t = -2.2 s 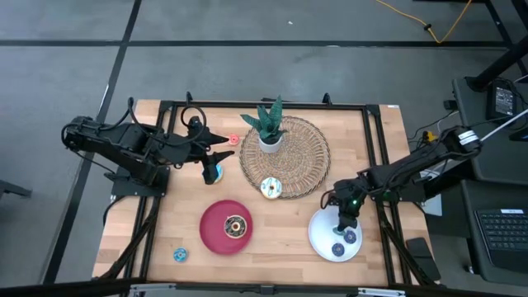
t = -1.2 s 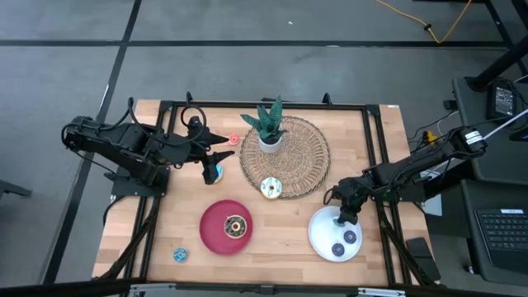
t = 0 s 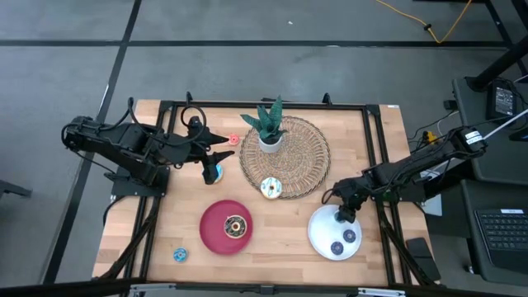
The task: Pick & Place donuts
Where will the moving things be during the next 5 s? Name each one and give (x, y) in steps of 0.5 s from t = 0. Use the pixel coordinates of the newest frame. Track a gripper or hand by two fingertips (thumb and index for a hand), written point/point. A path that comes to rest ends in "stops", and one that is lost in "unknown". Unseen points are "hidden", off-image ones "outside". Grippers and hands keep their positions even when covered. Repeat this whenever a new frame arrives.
robot's left gripper: (230, 140)/(234, 151) (230, 140)/(234, 151) (230, 140)/(234, 151) (230, 140)/(234, 151) (230, 140)/(234, 151) (230, 140)/(234, 151) (231, 142)/(235, 151) (217, 138)/(225, 144) (208, 122)/(217, 126) (213, 125)/(223, 127) (217, 130)/(225, 129)
robot's right gripper: (337, 220)/(339, 216) (339, 217)/(342, 212) (340, 213)/(342, 207) (337, 202)/(340, 196) (318, 200)/(321, 194) (312, 195)/(314, 189) stops

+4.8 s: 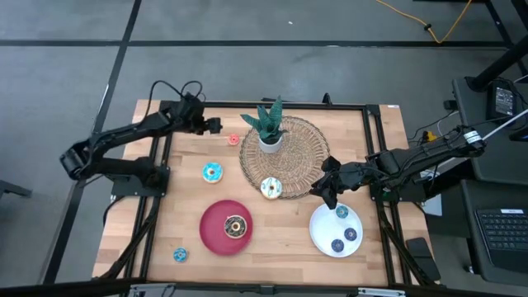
small pink donut: (233, 139) (233, 139) (233, 139) (233, 139) (233, 140) (236, 141) (238, 145) (239, 154) (240, 162) (257, 170) (278, 178)
human hand: outside (172, 291)/(181, 290) (178, 292)/(186, 290) (183, 292)/(191, 290) (184, 293)/(192, 290) outside outside outside outside outside outside
robot's left gripper: (213, 128)/(222, 128) (223, 136)/(231, 134) (228, 140)/(236, 138) (229, 140)/(234, 139) (230, 141)/(233, 141) (234, 144)/(234, 144) (235, 141)/(235, 141) (230, 151)/(230, 151) (235, 164)/(235, 164) (254, 171)/(254, 171) (280, 178)/(280, 178)

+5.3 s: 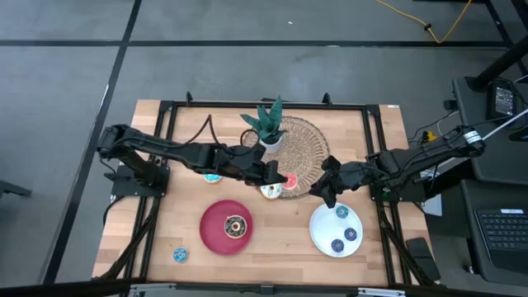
small pink donut: (289, 181) (288, 183) (286, 186) (283, 188) (283, 188) (283, 188) (284, 190) (294, 203) (314, 222) (325, 217) (328, 221)
robot's left gripper: (286, 180)/(286, 180) (286, 181)/(286, 181) (284, 184)/(284, 184) (281, 186)/(281, 186) (281, 185)/(281, 185) (281, 185)/(281, 185) (279, 185)/(281, 185) (265, 176)/(271, 179) stops
robot's right gripper: (308, 193)/(311, 188) (300, 192)/(301, 190) (297, 184)/(299, 184) (288, 186)/(290, 187) (288, 185)/(289, 186) (289, 185)/(289, 186) (289, 186)/(289, 186) (298, 198)/(298, 198) (318, 219)/(318, 219) (327, 215)/(327, 215) (328, 218)/(328, 218)

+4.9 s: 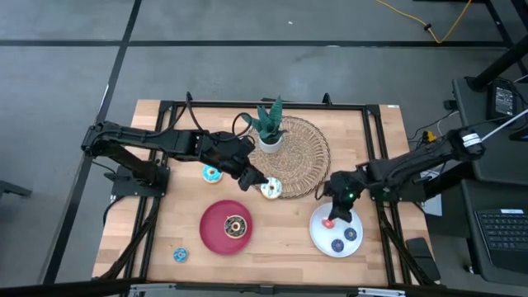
small pink donut: (328, 222) (326, 215) (326, 213) stops
robot's left gripper: (264, 176)/(267, 181) (265, 172)/(269, 177) (265, 172)/(269, 177) (265, 173)/(269, 178) (265, 173)/(268, 178) (265, 175)/(268, 180) (256, 184)/(262, 186) (229, 216)/(236, 219) (195, 237)/(203, 239) (179, 252)/(186, 256) (176, 256)/(183, 262)
robot's right gripper: (329, 219)/(329, 219) (327, 211)/(327, 211) (328, 212)/(328, 212) (327, 211)/(327, 209) (326, 210)/(326, 206) (329, 206)/(329, 203) (319, 203)/(319, 199) (314, 197)/(314, 193) stops

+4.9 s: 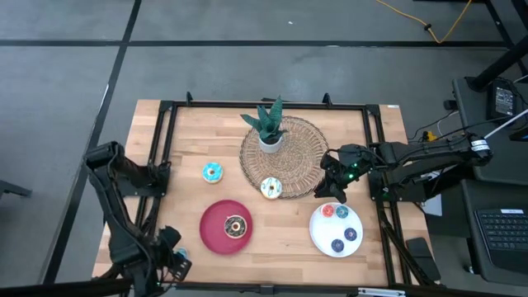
small blue donut: (180, 255) hidden hidden hidden hidden hidden hidden hidden hidden hidden (258, 202)
robot's left gripper: (175, 256)/(183, 261) (178, 248)/(184, 256) (176, 245)/(180, 254) (178, 246)/(181, 255) (180, 248)/(183, 257) (181, 252)/(182, 256) (185, 255)/(186, 256) (209, 259)/(210, 260) (236, 238)/(236, 238) (254, 211)/(255, 212) (260, 194)/(261, 195)

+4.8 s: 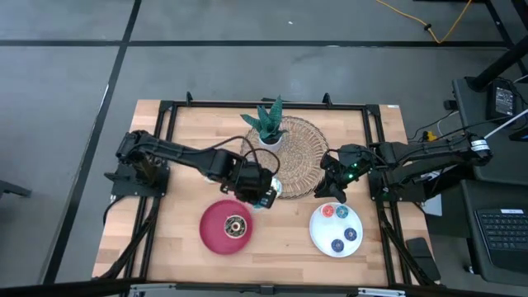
small blue donut: (258, 202) hidden hidden (279, 149) (278, 149) (276, 151) (274, 153) (275, 152) (275, 152) (275, 155) (278, 160)
robot's left gripper: (258, 201)/(258, 202) (266, 185)/(266, 185) (275, 162)/(275, 162) (278, 149)/(278, 149) (278, 150)/(278, 150) (274, 153)/(274, 153) (273, 155)/(273, 155) (276, 152)/(276, 152) (274, 153)/(274, 153) (273, 154)/(275, 156) (270, 156)/(277, 161)
robot's right gripper: (314, 197)/(314, 193) (300, 178)/(301, 175) (294, 163)/(294, 162) (288, 155)/(288, 154) (280, 156)/(281, 154) (279, 159)/(280, 157) (279, 158)/(281, 156) (277, 156)/(278, 155) (275, 159)/(277, 157) (276, 161)/(276, 161) (278, 167)/(278, 167)

